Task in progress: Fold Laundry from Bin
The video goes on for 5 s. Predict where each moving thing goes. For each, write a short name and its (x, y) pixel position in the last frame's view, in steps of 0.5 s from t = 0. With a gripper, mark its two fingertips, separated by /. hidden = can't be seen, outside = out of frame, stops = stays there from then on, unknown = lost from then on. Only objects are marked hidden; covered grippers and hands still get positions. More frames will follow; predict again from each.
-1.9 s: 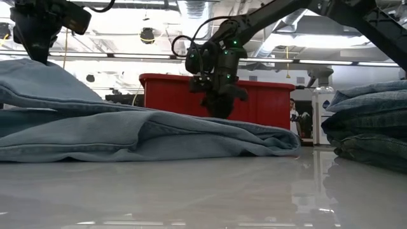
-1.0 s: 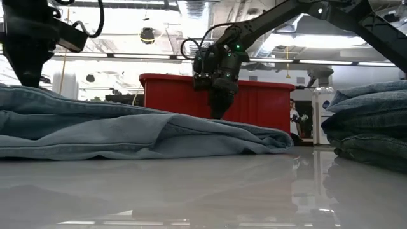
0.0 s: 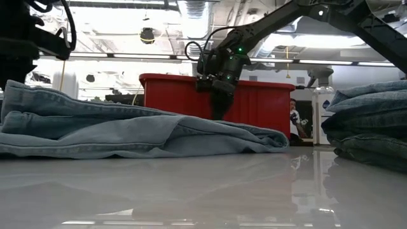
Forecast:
light blue jeans: (111, 128) (111, 128) (111, 128) (112, 128) (112, 128) (112, 127) (119, 129) (124, 130) stops
robot's left gripper: (17, 105)/(17, 106) (60, 73)/(70, 70) (110, 59)/(120, 44) (96, 113)/(109, 100) (82, 134)/(95, 124) (68, 156)/(79, 150) (68, 149)/(80, 145) (95, 117)/(107, 109) (99, 113)/(110, 105) (99, 113)/(109, 105) (102, 111)/(113, 104)
robot's right gripper: (211, 128)/(211, 128) (213, 120)/(214, 123) (209, 95)/(212, 106) (223, 128)/(226, 136) (218, 139)/(220, 141) (241, 117)/(243, 119) (249, 152)/(249, 152) (255, 98)/(257, 100) (269, 128)/(286, 133) (252, 142)/(271, 149) (258, 158)/(265, 160)

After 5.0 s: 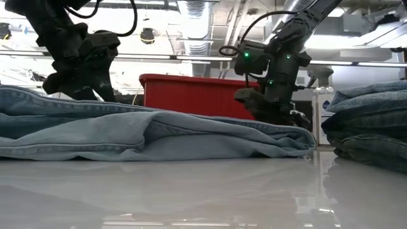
light blue jeans: (127, 130) (136, 130) (175, 129) (183, 123) (186, 118) (188, 116) (186, 118) (186, 118) (197, 115) (199, 115) (188, 116)
robot's left gripper: (102, 111)/(113, 104) (135, 65)/(144, 45) (161, 87)/(164, 83) (185, 140)/(186, 139) (213, 119)/(213, 119) (203, 148)/(204, 148) (203, 81)/(203, 81) (197, 120)/(198, 120) (207, 145)/(207, 144) (230, 122)/(230, 122) (207, 119)/(207, 119)
robot's right gripper: (258, 158)/(265, 160) (263, 135)/(264, 135) (279, 105)/(280, 105) (268, 86)/(269, 87) (242, 51)/(243, 52) (244, 52)/(244, 53) (249, 59)/(250, 60) (249, 57)/(250, 59) (247, 51)/(248, 53) (247, 53)/(248, 54) (248, 56)/(249, 57)

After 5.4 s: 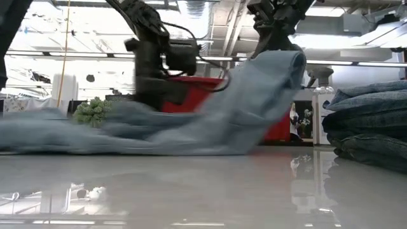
light blue jeans: (179, 118) (189, 120) (195, 122) (192, 122) (188, 122) (196, 120) (205, 118) (216, 114) (216, 107) (206, 104) (200, 110)
robot's left gripper: (144, 145)/(144, 144) (131, 99)/(131, 99) (175, 95)/(175, 95) (130, 146)/(130, 146) (159, 85)/(159, 85) (158, 98)/(158, 98) (104, 122)/(104, 122) (115, 157)/(115, 157) (137, 148)/(137, 148) (148, 141)/(148, 141) (161, 128)/(161, 128)
robot's right gripper: (252, 61)/(253, 62) (264, 72)/(265, 73) (263, 71)/(264, 72) (264, 71)/(265, 72) (268, 75)/(269, 76) (263, 70)/(264, 71) (257, 59)/(258, 60) (255, 58)/(256, 58) (216, 32)/(217, 33) (176, 38)/(177, 39) (172, 52)/(173, 54)

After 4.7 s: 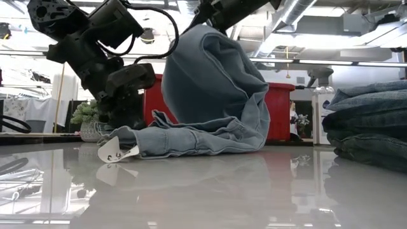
light blue jeans: (202, 104) (200, 114) (198, 113) (191, 114) (181, 122) (179, 124) stops
robot's left gripper: (149, 141)/(149, 141) (164, 115)/(164, 115) (92, 76)/(92, 76) (115, 54)/(115, 54) (120, 56)/(120, 56) (163, 32)/(163, 32) (163, 35)/(163, 35) (72, 37)/(70, 34) (103, 80)/(89, 78) (121, 91)/(105, 101) (124, 111)/(108, 125)
robot's right gripper: (175, 43)/(176, 45) (168, 66)/(169, 67) (167, 65)/(168, 66) (163, 58)/(167, 63) (150, 29)/(163, 54) (207, 59)/(215, 65) (232, 95)/(233, 95) (227, 85)/(231, 86) (225, 85)/(235, 88) stops

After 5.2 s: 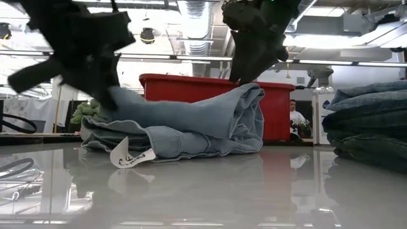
light blue jeans: (179, 125) (176, 116) (175, 123) (173, 124) (167, 126) (163, 128) (162, 128) (162, 129) (173, 132) (181, 133) (183, 132)
robot's left gripper: (121, 106)/(115, 111) (121, 73)/(120, 73) (106, 95)/(106, 95) (107, 95)/(105, 96) (102, 81)/(100, 83) (83, 83)/(74, 85) (115, 26)/(117, 19) (123, 75)/(125, 67) (125, 132)/(126, 130) (135, 133)/(136, 131) (138, 131)/(139, 129)
robot's right gripper: (228, 84)/(238, 88) (229, 83)/(238, 87) (217, 72)/(227, 76) (205, 109)/(215, 110) (215, 149)/(224, 147) (214, 154)/(223, 152) (214, 155)/(222, 153) (211, 155)/(220, 153) (205, 144)/(215, 143) (174, 84)/(181, 87) (158, 136)/(164, 139)

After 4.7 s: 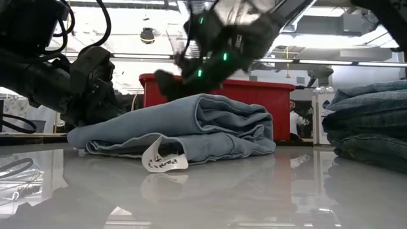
light blue jeans: (184, 132) (182, 132) (184, 132) (168, 130) (166, 132) (167, 136) (168, 139) (181, 141) stops
robot's left gripper: (138, 130)/(139, 128) (137, 135)/(138, 134) (139, 136)/(140, 134) (158, 95)/(159, 92) (185, 59)/(185, 57) (188, 161)/(188, 162) (171, 185)/(171, 185) (158, 197)/(158, 197) (158, 197)/(158, 197) (160, 196)/(160, 196) (163, 193)/(163, 193)
robot's right gripper: (162, 109)/(169, 111) (165, 92)/(170, 96) (233, 122)/(238, 123) (237, 157)/(243, 157) (230, 153)/(235, 153) (229, 152)/(234, 152) (233, 81)/(237, 88) (245, 115)/(250, 129) (228, 129)/(234, 145) (235, 129)/(240, 144) (230, 149)/(235, 162)

